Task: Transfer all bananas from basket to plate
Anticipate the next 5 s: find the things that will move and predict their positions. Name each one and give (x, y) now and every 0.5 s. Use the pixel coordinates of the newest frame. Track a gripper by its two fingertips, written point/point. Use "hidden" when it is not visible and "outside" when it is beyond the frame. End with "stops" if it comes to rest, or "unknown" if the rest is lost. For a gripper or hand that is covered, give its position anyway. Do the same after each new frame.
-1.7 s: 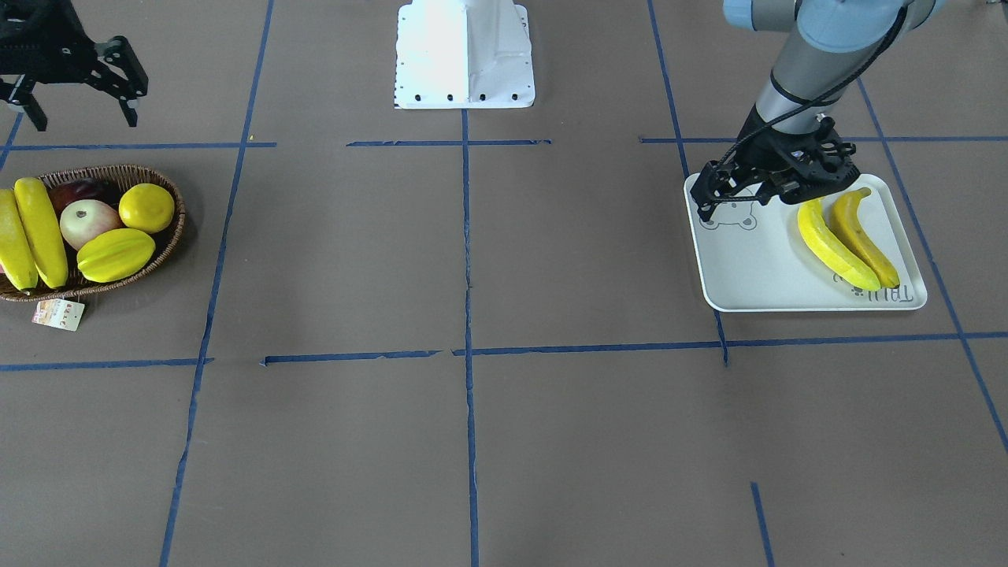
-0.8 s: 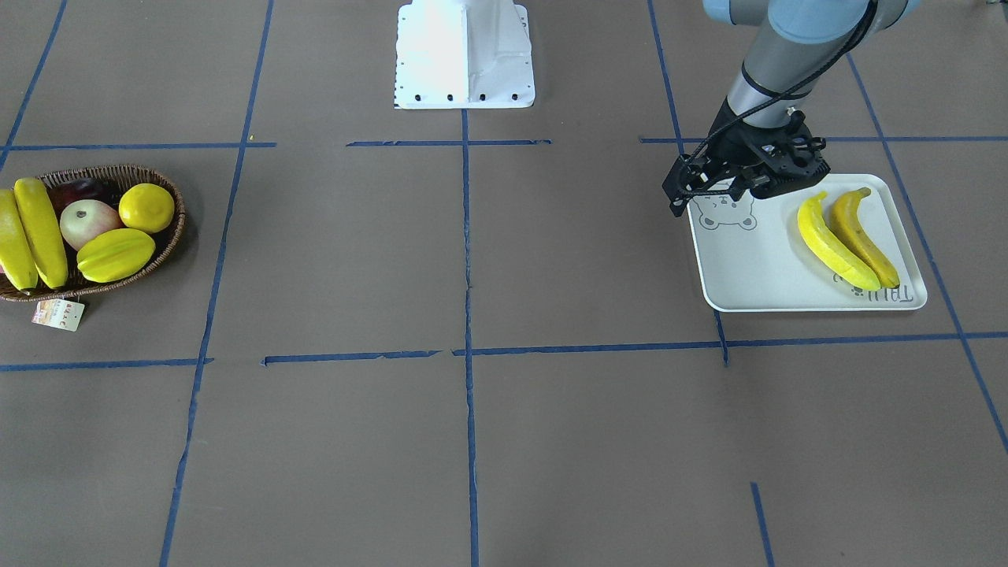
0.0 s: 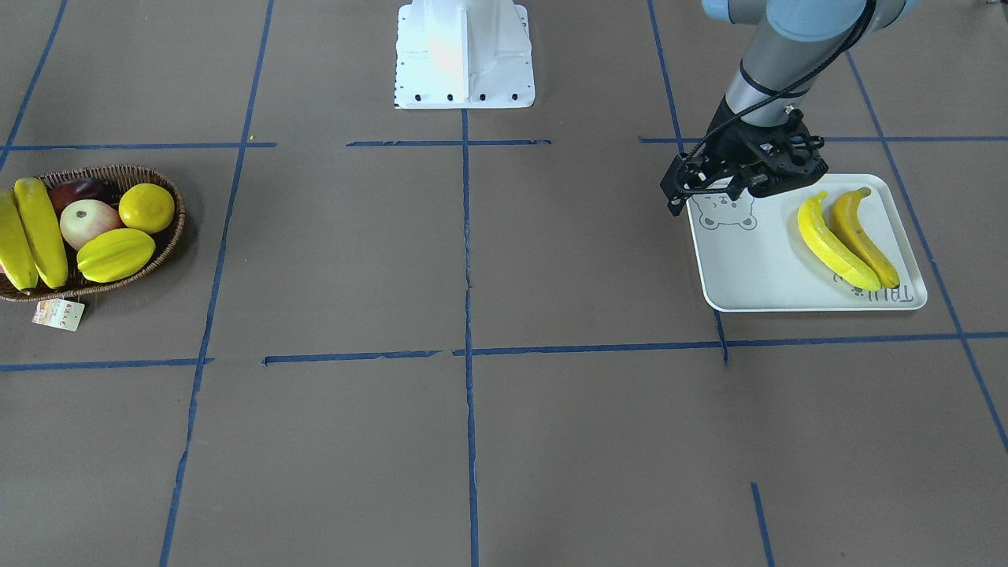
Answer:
robot's right gripper: outside outside (22, 200)/outside (23, 202)/outside (22, 209)/outside (25, 209)/(3, 223) (27, 208)/(10, 219) (25, 199)/(9, 211) (13, 194)/outside outside outside

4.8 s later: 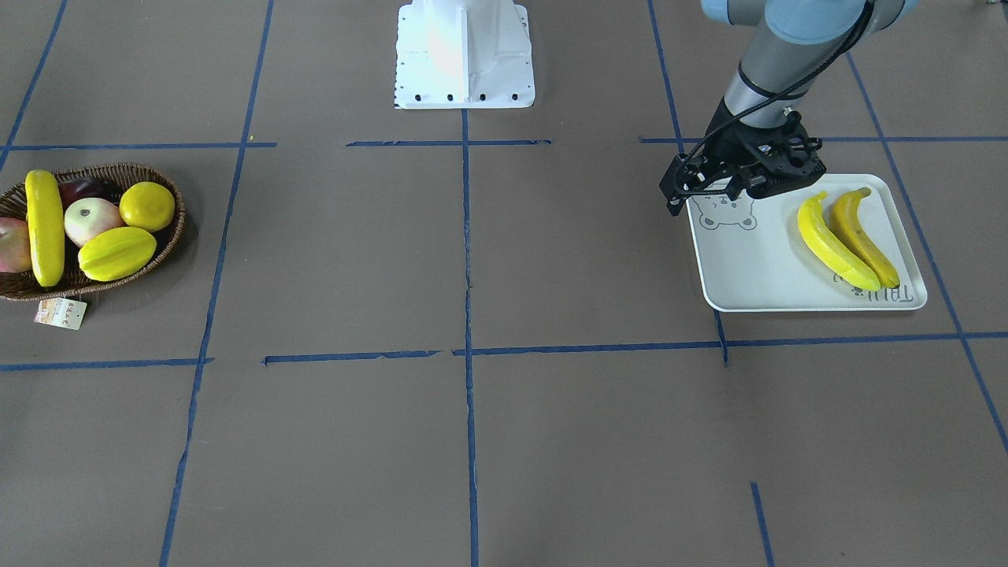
curved yellow banana: hidden hidden hidden (195, 239) (279, 204) (363, 170) (420, 146) (432, 140) (444, 135) (447, 132) (465, 142)
robot's left gripper: (725, 199)/(671, 212) (724, 198)/(670, 212) (718, 199)/(664, 212) (663, 203)/(611, 210) (583, 206)/(536, 205) (528, 190)/(480, 179) (495, 182)/(445, 167) (473, 165)/(423, 149) (461, 152)/(414, 136) (445, 146)/(424, 137) (447, 146)/(425, 137)
robot's right gripper: outside outside (75, 254)/(48, 263) (247, 190)/(222, 197) (362, 153)/(339, 158) (423, 123)/(400, 129) (452, 101)/(429, 109) (464, 95)/(441, 104) (465, 95)/(442, 103) (465, 94)/(442, 103) (470, 74)/(424, 92)

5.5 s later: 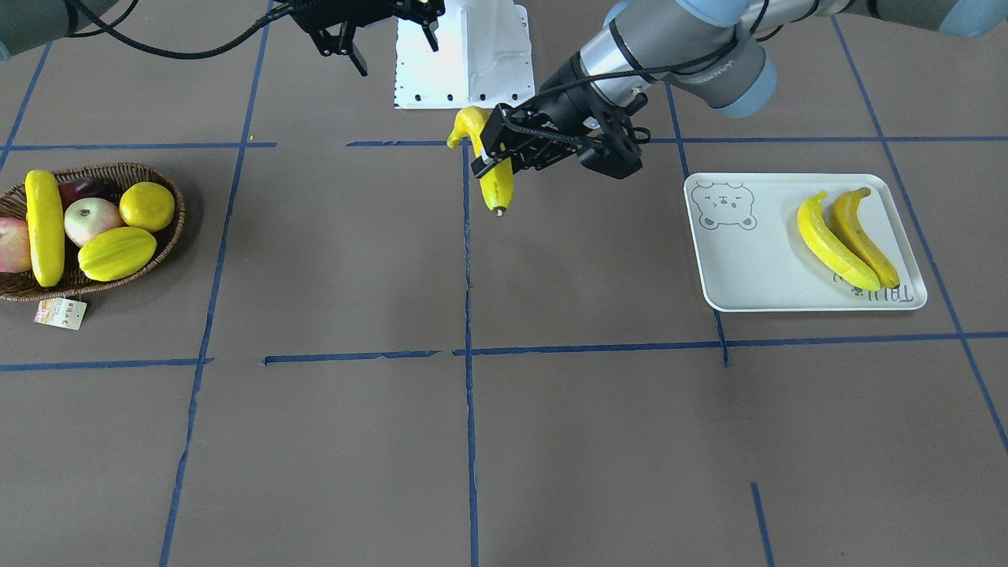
curved yellow banana: (488, 158) (597, 184) (668, 200) (732, 215) (780, 221) (791, 212) (793, 216) (795, 221) (798, 229) (787, 236) (775, 243)
robot's left gripper: (480, 172)/(460, 166) (588, 204)/(570, 205) (729, 219)/(714, 223) (766, 235)/(752, 242) (795, 241)/(774, 248) (798, 217)/(772, 225) (801, 219)/(776, 228) (805, 234)/(781, 244) (813, 240)/(778, 254) (821, 227)/(761, 249) (807, 202)/(742, 219)
robot's right gripper: (440, 46)/(374, 70) (388, 65)/(320, 83) (368, 85)/(300, 98) (356, 94)/(288, 105) (349, 98)/(281, 108) (330, 107)/(261, 116) (300, 108)/(230, 119) (297, 108)/(227, 119) (293, 109)/(222, 120) (245, 114)/(173, 123) (149, 123)/(70, 131)

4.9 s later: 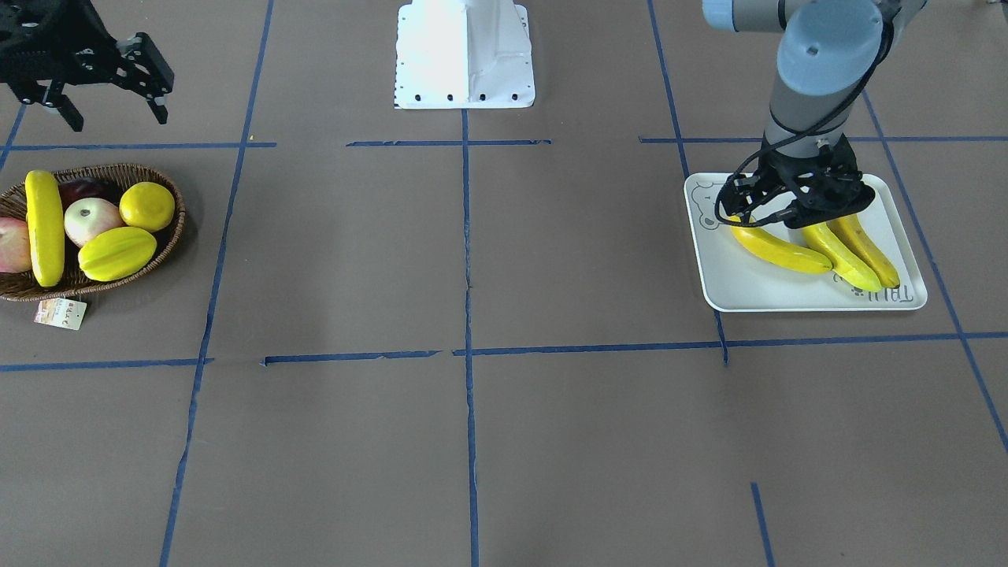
long yellow banana: (46, 228) (46, 228) (46, 228) (46, 228) (46, 229) (46, 230) (39, 228) (21, 223) (13, 221) (100, 228) (240, 197)
robot's left gripper: (811, 206)/(747, 224) (777, 189)/(711, 202) (769, 188)/(703, 200) (767, 187)/(701, 199) (766, 186)/(700, 197) (766, 185)/(700, 197) (765, 184)/(699, 195) (764, 183)/(698, 194) (755, 183)/(689, 193) (680, 205)/(619, 208) (597, 210)/(544, 208)
robot's right gripper: (166, 122)/(88, 130) (68, 128)/outside (42, 161)/outside (67, 180)/outside (82, 186)/(18, 204) (84, 190)/(24, 208) (70, 197)/(39, 205) (54, 195)/(22, 203) (40, 181)/(7, 191) (129, 196)/(99, 209) (291, 174)/(264, 187)

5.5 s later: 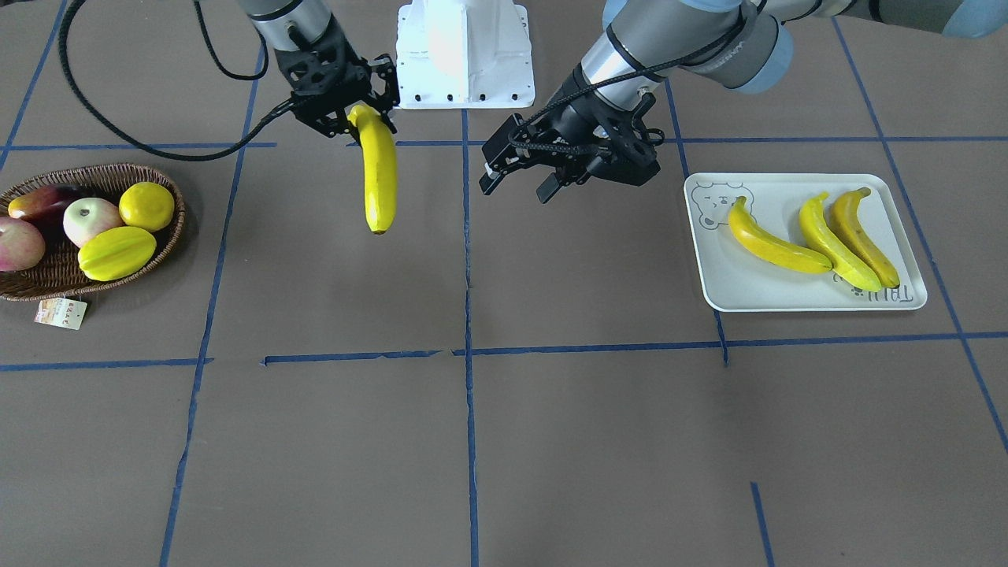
long yellow banana: (378, 167) (406, 153) (434, 140) (449, 133) (450, 134) (453, 135) (493, 146) (553, 161) (613, 177) (668, 192) (719, 206)
robot's left gripper: (538, 199)/(485, 190) (504, 186)/(450, 173) (490, 174)/(437, 159) (475, 158)/(422, 142) (463, 146)/(416, 131) (449, 143)/(426, 135) (453, 148)/(430, 140) (483, 166)/(460, 160) (601, 190)/(580, 187) (689, 213)/(667, 211) (756, 217)/(728, 216)
robot's right gripper: (395, 132)/(368, 145) (450, 105)/(424, 120) (468, 92)/(441, 108) (469, 91)/(442, 107) (468, 93)/(442, 109) (468, 92)/(441, 108) (472, 54)/(419, 88) (424, 23)/(364, 59) (350, 69)/(281, 89) (318, 101)/(247, 114) (309, 111)/(238, 121)

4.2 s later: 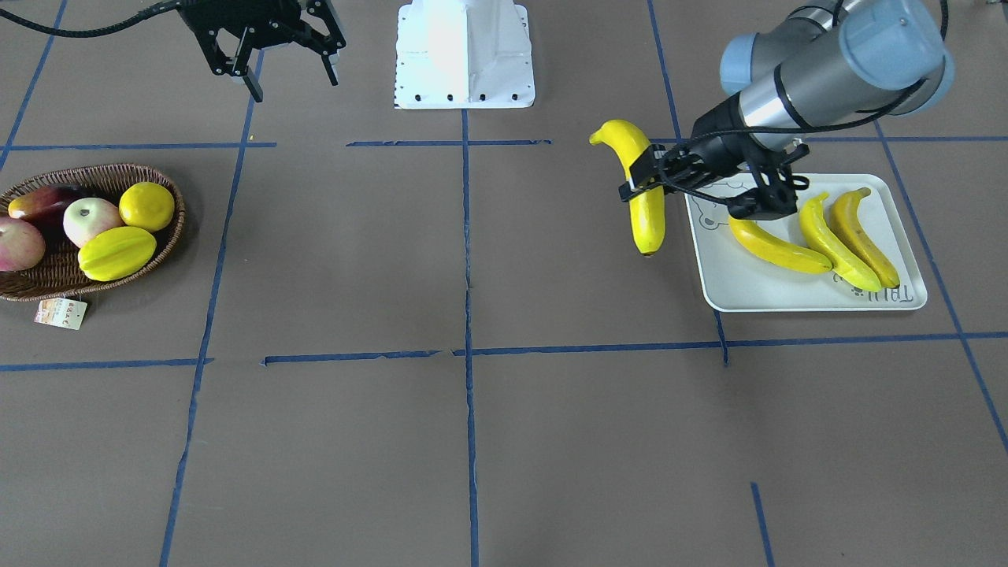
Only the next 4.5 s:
long yellow banana: (639, 184) (691, 198) (742, 212) (794, 225) (799, 237) (799, 248) stops
robot's left gripper: (644, 200)/(623, 198) (716, 219)/(692, 218) (791, 216)/(762, 216) (807, 229)/(778, 231) (817, 248)/(788, 251) (815, 251)/(786, 253) (832, 256)/(777, 260) (833, 251)/(769, 254) (950, 248)/(875, 243) outside
robot's right gripper: (331, 89)/(261, 104) (313, 105)/(241, 117) (308, 116)/(237, 126) (308, 120)/(237, 129) (309, 120)/(238, 130) (309, 120)/(238, 130) (308, 121)/(237, 130) (270, 135)/(195, 143) (136, 170)/(53, 181) outside

